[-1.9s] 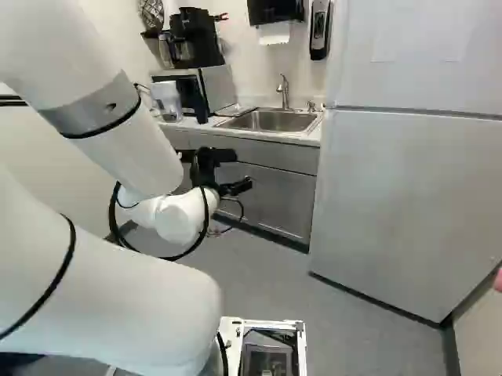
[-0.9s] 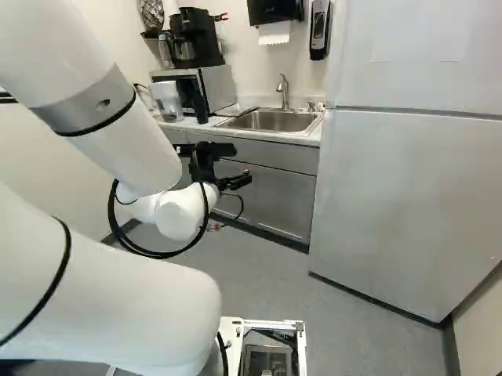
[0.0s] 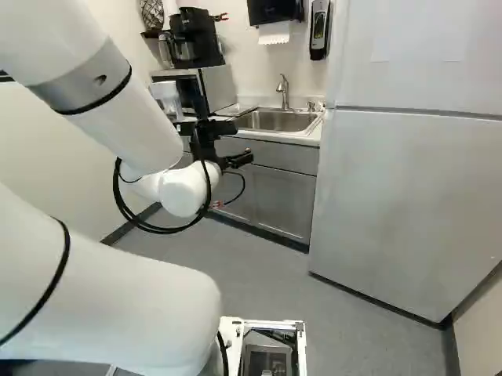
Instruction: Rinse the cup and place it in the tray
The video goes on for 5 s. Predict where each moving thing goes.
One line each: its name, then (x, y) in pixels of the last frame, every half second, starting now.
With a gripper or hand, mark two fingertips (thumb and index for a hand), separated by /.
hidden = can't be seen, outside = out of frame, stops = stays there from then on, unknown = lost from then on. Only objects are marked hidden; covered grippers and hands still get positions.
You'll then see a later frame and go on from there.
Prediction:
black robot gripper: (208, 151)/(251, 154) (208, 140)/(251, 143) (207, 128)/(251, 131) (207, 119)/(251, 121) (207, 111)/(251, 113) (207, 105)/(251, 107) (206, 99)/(251, 102) (206, 95)/(251, 97) stops
human hand: outside outside outside outside outside outside outside outside outside (477, 285)/(480, 308) (482, 291)/(492, 318)

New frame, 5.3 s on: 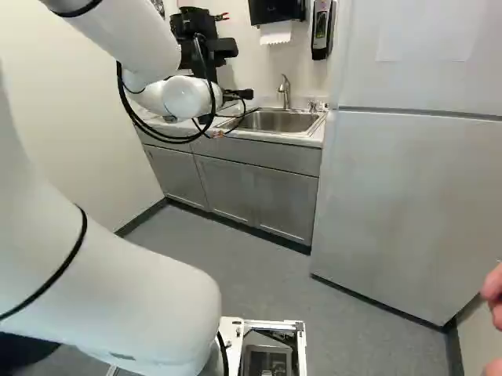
metal faucet handle: (285, 78) (285, 80) (282, 81) (278, 83) (280, 84) (291, 85) (297, 86) stops
dark blue tumbler: (202, 111) (200, 113) (192, 117) (183, 122) (179, 125) (182, 126) (182, 128) (174, 132) (169, 134) stops
black robot gripper: (207, 92)/(252, 94) (207, 92)/(252, 94) (207, 92)/(252, 94) (207, 92)/(252, 94) (207, 92)/(252, 94) (207, 92)/(252, 94) (207, 92)/(252, 94) (207, 92)/(252, 94) (209, 92)/(253, 93) (213, 90)/(256, 92) (216, 89)/(258, 90)

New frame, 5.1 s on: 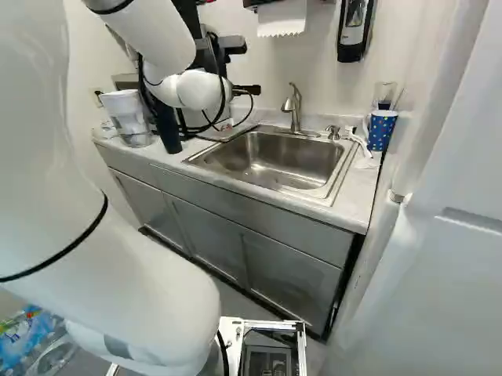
black robot gripper: (217, 89)/(259, 90) (230, 77)/(269, 78) (239, 79)/(276, 81) (249, 82)/(283, 83) (255, 86)/(288, 87) (260, 87)/(291, 89) (261, 87)/(293, 88) (262, 86)/(293, 88) (263, 85)/(294, 87) (264, 83)/(296, 85) (266, 81)/(297, 82)

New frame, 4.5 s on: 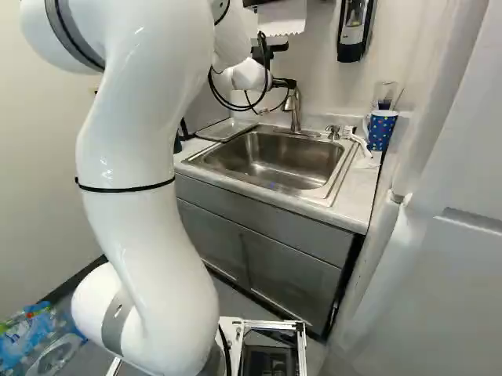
black robot gripper: (264, 83)/(296, 85) (266, 81)/(297, 82) (267, 79)/(299, 81) (264, 77)/(297, 78) (261, 74)/(296, 75) (261, 72)/(298, 73) (263, 78)/(303, 77) (266, 91)/(307, 93) (266, 105)/(309, 109) (263, 117)/(307, 122) (260, 121)/(304, 127)

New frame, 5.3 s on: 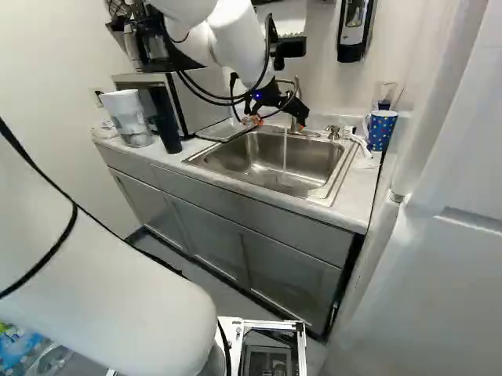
black robot gripper: (258, 121)/(302, 127) (248, 115)/(291, 119) (235, 106)/(278, 108) (223, 97)/(264, 98) (210, 90)/(251, 89) (197, 87)/(238, 86) (185, 86)/(225, 84) (172, 84)/(212, 81) (158, 81)/(198, 79) (145, 86)/(187, 83) (140, 94)/(184, 90)

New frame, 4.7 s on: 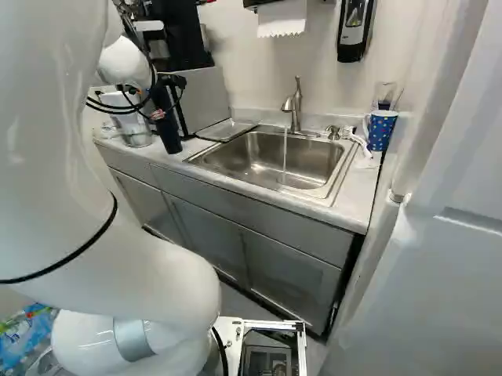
black robot gripper: (140, 89)/(183, 86) (139, 97)/(184, 93) (139, 104)/(185, 98) (143, 109)/(187, 103) (146, 113)/(188, 108) (148, 116)/(189, 112) (151, 120)/(189, 117) (154, 124)/(190, 122) (157, 129)/(192, 128) (158, 130)/(192, 128) (162, 131)/(184, 130)

